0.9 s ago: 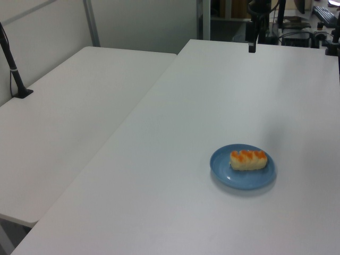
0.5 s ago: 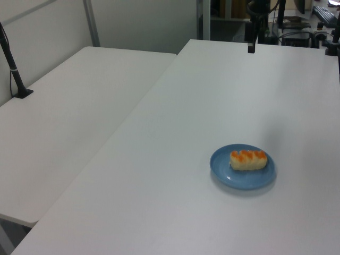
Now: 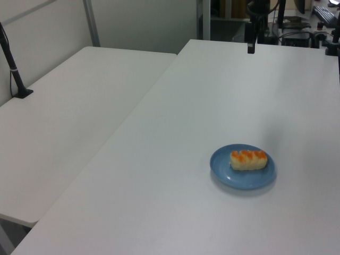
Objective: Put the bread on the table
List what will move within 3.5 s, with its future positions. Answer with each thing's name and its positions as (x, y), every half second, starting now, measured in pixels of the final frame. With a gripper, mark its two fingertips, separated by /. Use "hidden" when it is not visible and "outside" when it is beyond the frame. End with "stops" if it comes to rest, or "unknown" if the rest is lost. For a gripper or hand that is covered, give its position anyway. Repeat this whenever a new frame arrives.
orange-topped bread roll: (248, 160) (248, 160) (248, 160) (249, 161) (245, 151) (253, 119) (256, 114) (256, 120)
gripper: (261, 44)/(252, 54) (250, 69)/(245, 81) (239, 120)/(237, 137) (243, 153)/(243, 172) (240, 150)/(240, 160) (249, 108)/(249, 115) (254, 113)/(253, 122) (249, 105)/(246, 119)

